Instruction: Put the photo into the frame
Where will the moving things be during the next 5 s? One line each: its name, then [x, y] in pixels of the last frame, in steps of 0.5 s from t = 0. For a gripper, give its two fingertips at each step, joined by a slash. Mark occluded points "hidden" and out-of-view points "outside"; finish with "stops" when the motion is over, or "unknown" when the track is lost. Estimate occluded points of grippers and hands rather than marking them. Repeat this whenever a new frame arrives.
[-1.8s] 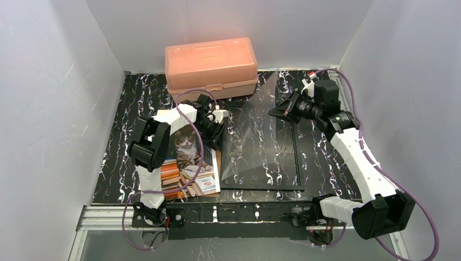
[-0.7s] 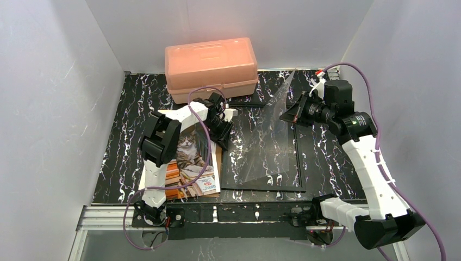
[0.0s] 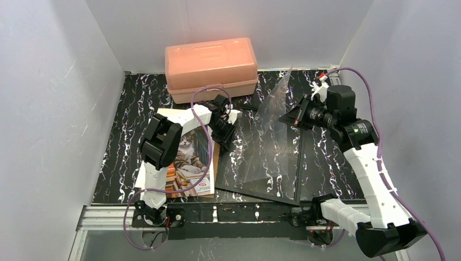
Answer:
clear plastic sheet: [266, 137] [263, 140] [260, 143] [258, 145] [259, 147] [260, 149] [257, 145] [257, 140] [256, 139] [256, 141] [259, 145]
left gripper: [225, 150]/[228, 150] [220, 145]/[224, 145] [216, 140]/[220, 141] [214, 138]/[217, 139] [215, 141]/[218, 141] [216, 143]/[220, 143] stops
right gripper: [278, 119]/[279, 120] [277, 125]/[279, 127] [276, 132]/[278, 133] [276, 137]/[278, 138] [278, 140]/[279, 142] [279, 144]/[280, 146] [275, 137]/[277, 139] [270, 128]/[272, 130] [271, 131]/[272, 133] [275, 139]/[276, 140] [280, 144]/[281, 145]

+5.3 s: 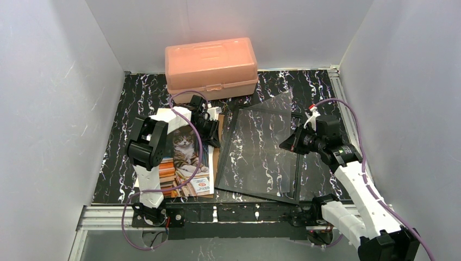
right gripper: [279, 146]/[280, 147] [275, 142]/[277, 143] [274, 141]/[275, 142] [272, 137]/[274, 139] [271, 136]/[273, 138] [274, 142]/[276, 144] [279, 146]/[281, 148] stops

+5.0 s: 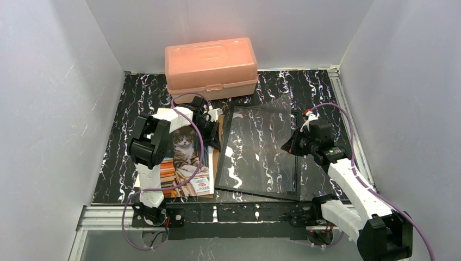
right gripper: [281, 148]/[282, 149] [280, 147]/[282, 148] [280, 147]/[282, 148] [280, 148]/[282, 150] [281, 148]/[284, 150] [280, 148]/[288, 151] [284, 145]/[294, 148] [272, 129]/[280, 131] [256, 112]/[264, 115] [251, 112]/[259, 114] [251, 114]/[259, 116]

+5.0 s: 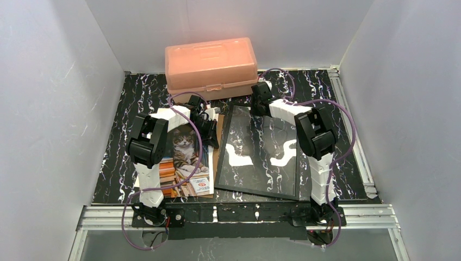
cat photo: [181, 155] [181, 155] [181, 155] [181, 155] [181, 155] [181, 155] [181, 155] [179, 152] [176, 146] [192, 148] [192, 148]
left gripper: [215, 148]/[218, 148] [214, 148]/[218, 148] [213, 148]/[217, 148] [175, 134]/[182, 133] [138, 134]/[147, 131] [131, 146]/[139, 144] [135, 150]/[142, 149] [137, 150]/[143, 149] [137, 150]/[143, 149] [138, 150]/[145, 149] [143, 151]/[149, 150]
right gripper: [251, 114]/[259, 116] [252, 113]/[260, 115] [262, 115]/[272, 118] [246, 134]/[257, 136] [213, 137]/[224, 138] [199, 134]/[209, 134] [200, 131]/[210, 133] [197, 127]/[207, 132] [193, 126]/[205, 136] [188, 134]/[201, 141] [194, 142]/[207, 142]

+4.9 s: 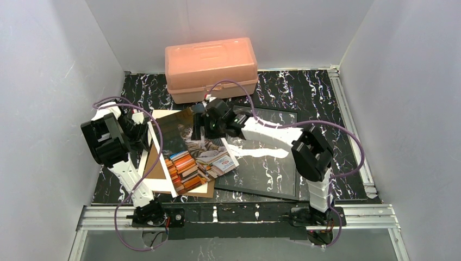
cat photo: [192, 148] [192, 148] [192, 148] [192, 148] [191, 147] [188, 144] [185, 141] [179, 145] [174, 151] stops
left gripper: [143, 151]/[149, 149] [144, 157]/[150, 156] [137, 157]/[144, 157] [131, 154]/[138, 153] [130, 153]/[136, 152] stops
right gripper: [194, 139]/[207, 138] [196, 164]/[207, 162] [201, 180]/[211, 175] [204, 188]/[214, 182] [204, 191]/[214, 185] [201, 186]/[211, 180] [198, 180]/[209, 175] [202, 163]/[212, 158] [207, 136]/[217, 133] [206, 122]/[215, 121] [206, 120]/[215, 119]

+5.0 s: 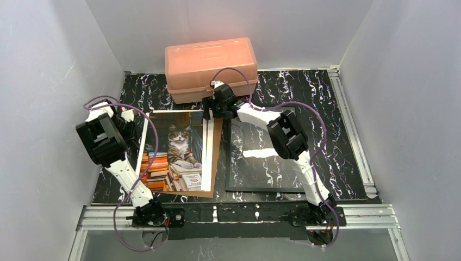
left gripper: [131, 150]/[138, 149] [131, 150]/[138, 149] [132, 149]/[138, 149] [132, 149]/[138, 149] [133, 149]/[140, 148] [133, 149]/[140, 148] [134, 149]/[140, 148] [136, 147]/[142, 147] [140, 146]/[146, 145] stops
right gripper: [206, 120]/[215, 119] [205, 120]/[215, 119] [207, 121]/[216, 122] [206, 119]/[215, 120] [202, 118]/[212, 122] [199, 116]/[209, 121] [203, 117]/[213, 120] [205, 117]/[214, 119] [201, 119]/[211, 121] [200, 116]/[209, 120] [196, 109]/[204, 113]

